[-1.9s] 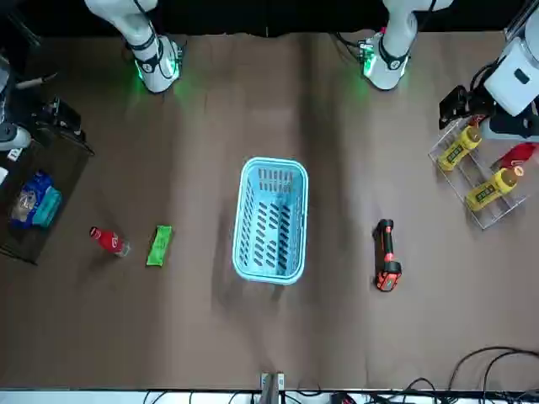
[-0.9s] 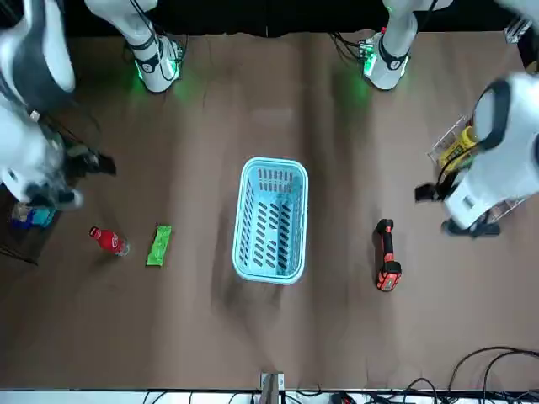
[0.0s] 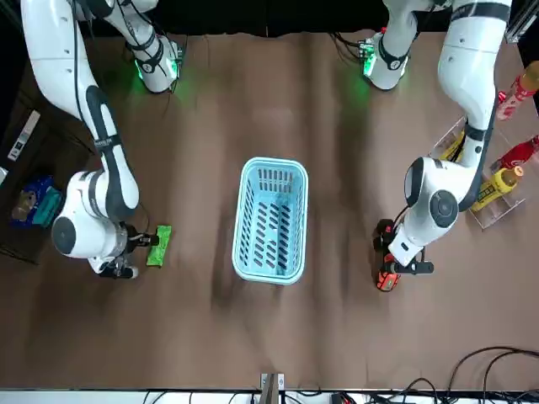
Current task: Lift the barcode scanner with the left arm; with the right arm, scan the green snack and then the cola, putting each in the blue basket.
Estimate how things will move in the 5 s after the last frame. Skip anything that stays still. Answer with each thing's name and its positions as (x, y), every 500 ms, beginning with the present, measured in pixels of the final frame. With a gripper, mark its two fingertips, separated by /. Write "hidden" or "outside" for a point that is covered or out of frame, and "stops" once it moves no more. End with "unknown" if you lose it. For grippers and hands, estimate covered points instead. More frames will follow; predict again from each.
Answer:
black and orange barcode scanner: (387, 256) (387, 256) (387, 256) (386, 235) (385, 213) (381, 189) (332, 153) (294, 164) (279, 172) (277, 171) (287, 178)
green snack packet: (159, 246) (159, 246) (159, 246) (162, 235) (164, 223) (169, 211) (213, 186) (244, 183) (254, 189) (255, 194) (257, 201)
left gripper: (157, 244)/(158, 237) (159, 243)/(160, 237) (160, 243)/(161, 238) (162, 233)/(162, 228) (163, 222)/(164, 217) (167, 210)/(167, 204) (210, 183)/(210, 177) (242, 180)/(242, 175) (253, 186)/(253, 181) (254, 190)/(254, 185) (255, 197)/(255, 192)
right gripper: (378, 248)/(392, 242) (378, 248)/(393, 243) (382, 247)/(392, 244) (382, 227)/(388, 221) (381, 207)/(384, 199) (376, 183)/(377, 173) (329, 150)/(329, 141) (291, 162)/(291, 155) (275, 168)/(275, 161) (272, 167)/(272, 160) (283, 173)/(283, 165)

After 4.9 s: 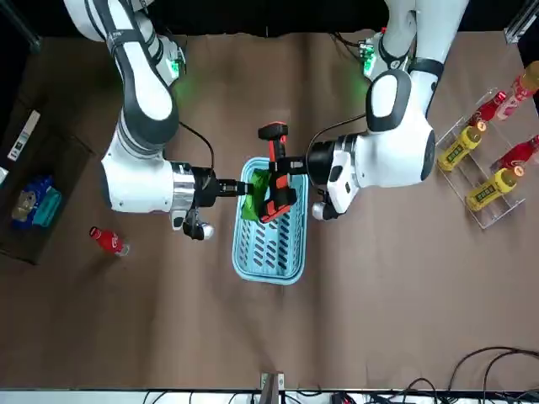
black and orange barcode scanner: (277, 173) (315, 191) (336, 201) (339, 201) (336, 199) (333, 197) stops
green snack packet: (255, 195) (262, 216) (265, 235) (262, 247) stops
left gripper: (253, 191)/(253, 186) (260, 213)/(260, 208) (263, 230)/(264, 225) (263, 245)/(264, 238) (218, 228)/(219, 221) (165, 211)/(165, 203) (128, 228)/(129, 217) (94, 243)/(95, 230) (96, 240)/(98, 228) (98, 237)/(101, 226) (102, 232)/(104, 222)
right gripper: (273, 169)/(273, 162) (311, 184)/(311, 175) (331, 193)/(331, 183) (333, 192)/(333, 183) (331, 191)/(330, 181) (328, 190)/(327, 180) (326, 190)/(325, 182) stops

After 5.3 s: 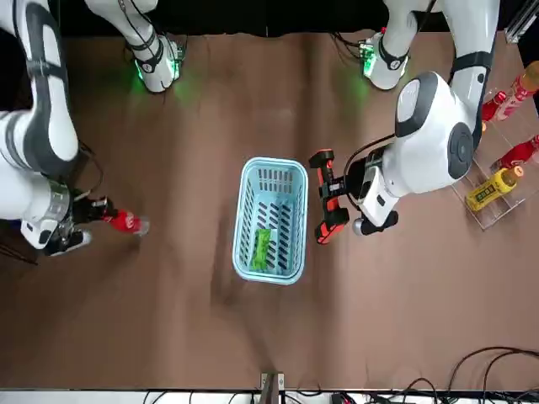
black and orange barcode scanner: (329, 196) (327, 194) (302, 168) (282, 153) (280, 157) (280, 163) (281, 164) (297, 176) (340, 211) (370, 234) (373, 244)
red cola bottle: (125, 221) (175, 194) (216, 178) (240, 186) (245, 182) (249, 177) (253, 185) (257, 200) (262, 206) (265, 203) (268, 199)
left gripper: (110, 219)/(113, 210) (155, 192)/(159, 182) (195, 175)/(200, 166) (219, 180)/(226, 170) (225, 177)/(232, 166) (229, 173)/(236, 163) (234, 181)/(241, 172) (241, 197)/(247, 189) (251, 201)/(257, 193) (258, 196)/(268, 190) (263, 189)/(273, 185)
right gripper: (324, 192)/(323, 183) (323, 193)/(322, 184) (298, 169)/(298, 161) (278, 152)/(279, 144) (277, 155)/(278, 147) (277, 159)/(278, 152) (278, 162)/(279, 154) (294, 174)/(294, 166) (335, 208)/(339, 202) (363, 230)/(375, 227) (367, 240)/(379, 237)

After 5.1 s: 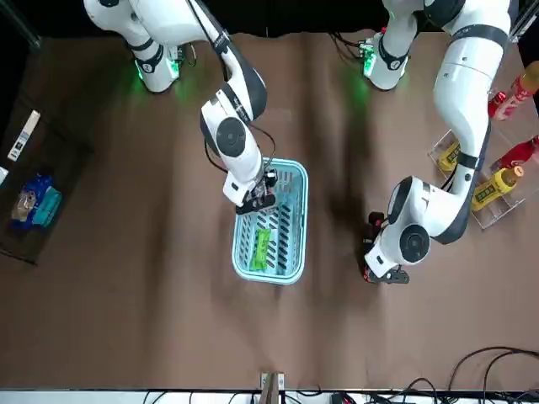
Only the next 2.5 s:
left gripper: (264, 187)/(275, 183) (265, 185)/(275, 183) (262, 185)/(279, 182) (253, 190)/(267, 185) (201, 203)/(202, 186) (132, 181)/(130, 164)
right gripper: (368, 242)/(380, 240) (366, 242)/(381, 239) (387, 244)/(390, 230) (414, 198)/(415, 180) (434, 141)/(434, 122) (432, 142)/(432, 123)

